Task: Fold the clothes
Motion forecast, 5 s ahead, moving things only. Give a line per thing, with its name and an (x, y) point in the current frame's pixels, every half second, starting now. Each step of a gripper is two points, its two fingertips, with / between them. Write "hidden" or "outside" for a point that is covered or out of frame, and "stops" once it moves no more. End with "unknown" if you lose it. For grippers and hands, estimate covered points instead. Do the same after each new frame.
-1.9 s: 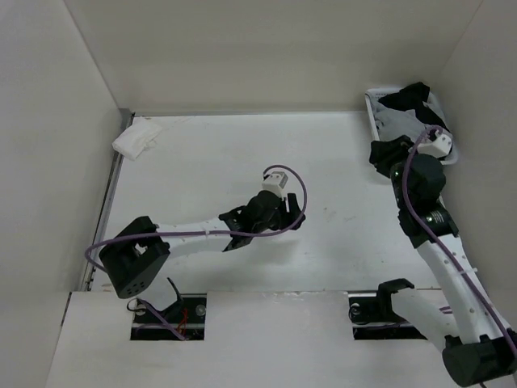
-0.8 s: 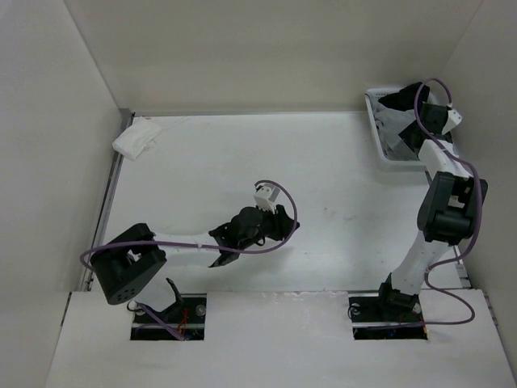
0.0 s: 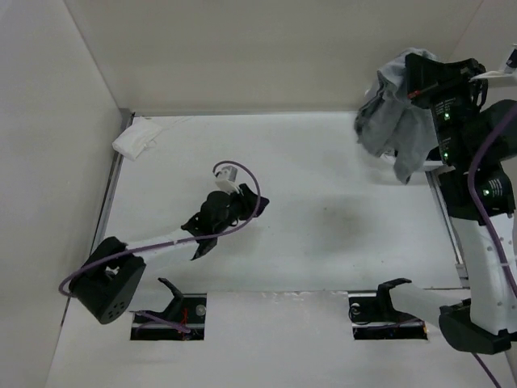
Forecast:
gray tank top: (397, 118) (278, 238) (291, 230) (291, 229) (290, 227) (282, 219) (274, 211) (263, 199) (265, 204) stops
robot's left gripper: (260, 200)/(267, 199) (210, 204)/(219, 199) (232, 229)/(241, 229) (239, 251)/(252, 253) (236, 253)/(252, 256) (245, 256)/(253, 257) (232, 202)/(234, 202) (170, 109)/(172, 109) (213, 83)/(216, 82) (219, 128)/(231, 124) (202, 219)/(212, 214)
robot's right gripper: (409, 53)/(409, 53) (306, 211)/(306, 211) (299, 174)/(302, 175) (279, 285)/(286, 282) (261, 281)/(274, 275) (273, 278)/(274, 278) (302, 238)/(302, 238) (374, 130)/(374, 130) (321, 96)/(321, 96) (311, 135)/(316, 136) (301, 226)/(306, 227)

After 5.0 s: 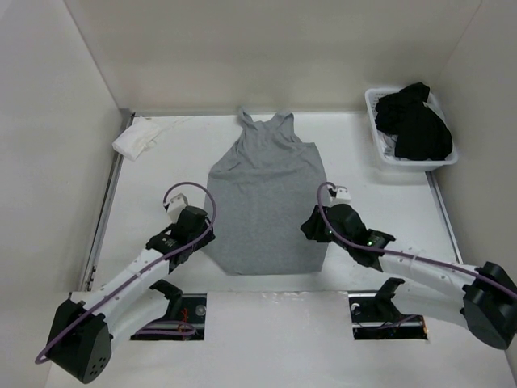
gray tank top: (267, 205) (267, 205) (269, 201) (269, 200) (269, 200) (269, 200) (267, 198) (264, 195) stops
robot's left gripper: (199, 238)/(210, 232) (209, 245)/(211, 243) (195, 216)/(208, 208) (206, 249)/(213, 245) (210, 241)/(218, 238) (207, 233)/(210, 232) (192, 224)/(194, 223) (177, 204)/(179, 202) (187, 208)/(188, 206) (189, 214)/(190, 212) (190, 214)/(191, 212)
robot's right gripper: (301, 226)/(309, 227) (306, 226)/(314, 227) (308, 222)/(320, 224) (314, 223)/(318, 224) (311, 227)/(315, 227) (311, 221)/(322, 224) (316, 219)/(326, 222) (315, 221)/(325, 224) (307, 206)/(314, 208) (295, 253)/(303, 254) (295, 259)/(301, 260)

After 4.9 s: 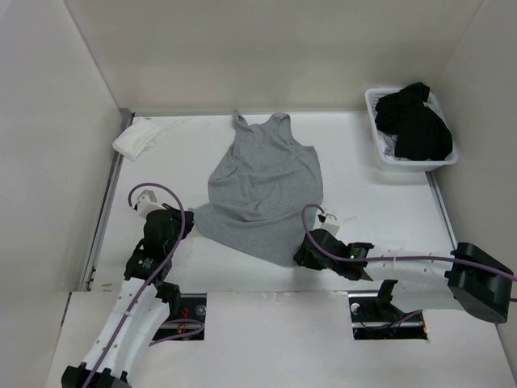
gray tank top: (263, 192) (263, 192) (259, 198) (254, 204) (249, 210) (257, 163) (265, 123) (258, 205) (254, 219) (254, 193) (254, 188)
robot's left gripper: (189, 214)/(191, 212) (190, 214)/(191, 213) (163, 179)/(164, 177) (3, 145)/(4, 145) (152, 103)/(153, 101) (140, 31)/(141, 29) (176, 144)/(178, 143) (170, 223)/(172, 222) (187, 181)/(189, 179) (196, 134)/(205, 127) (183, 218)/(189, 211)
robot's right gripper: (295, 257)/(301, 259) (300, 261)/(301, 262) (329, 196)/(329, 196) (442, 81)/(442, 81) (332, 81)/(332, 81) (364, 14)/(364, 14) (343, 152)/(343, 152) (330, 259)/(330, 259) (330, 194)/(330, 194) (314, 136)/(322, 141) (310, 217)/(310, 217)

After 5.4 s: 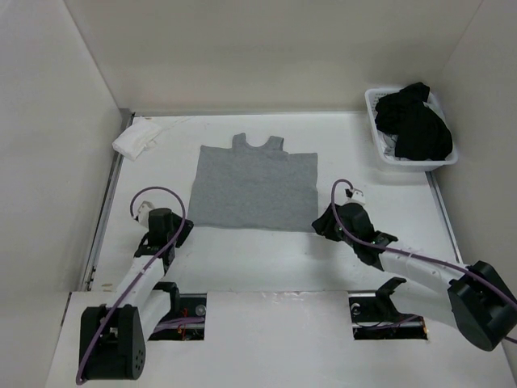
gray tank top: (254, 188) (254, 188) (254, 188) (248, 216) (247, 232) (253, 213) (253, 214) (254, 221) (255, 222) (273, 222) (270, 223)
robot's left gripper: (184, 230)/(190, 222) (186, 221)/(188, 217) (187, 219)/(188, 217) (154, 180)/(156, 179) (168, 183)/(170, 181) (183, 168)/(185, 166) (178, 198)/(179, 196) (182, 235)/(186, 230) (185, 220)/(189, 214) (217, 216)/(222, 212) (210, 205)/(215, 201)
robot's right gripper: (313, 223)/(320, 225) (312, 225)/(320, 229) (313, 226)/(313, 226) (332, 208)/(332, 208) (330, 191)/(330, 191) (320, 162)/(320, 162) (323, 205)/(323, 205) (324, 229)/(328, 232) (318, 225)/(321, 227) (339, 207)/(339, 207) (267, 199)/(267, 199)

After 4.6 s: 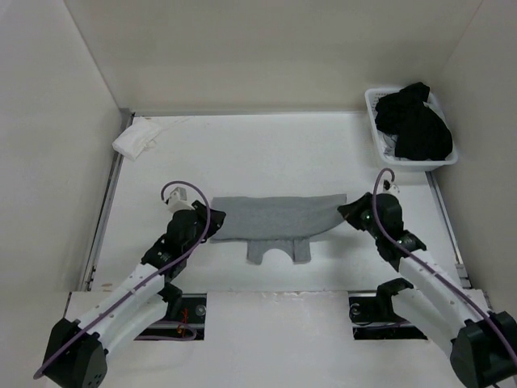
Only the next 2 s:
gray tank top: (277, 221) (268, 224) (264, 223) stops
robot's left gripper: (217, 216)/(223, 212) (210, 205)/(215, 201) (193, 205)/(198, 199) (242, 214)/(247, 212) (221, 213)/(226, 208)
robot's right gripper: (339, 207)/(339, 207) (267, 199)/(267, 199) (237, 229)/(243, 227) (283, 219)/(283, 219) (284, 230)/(285, 230)

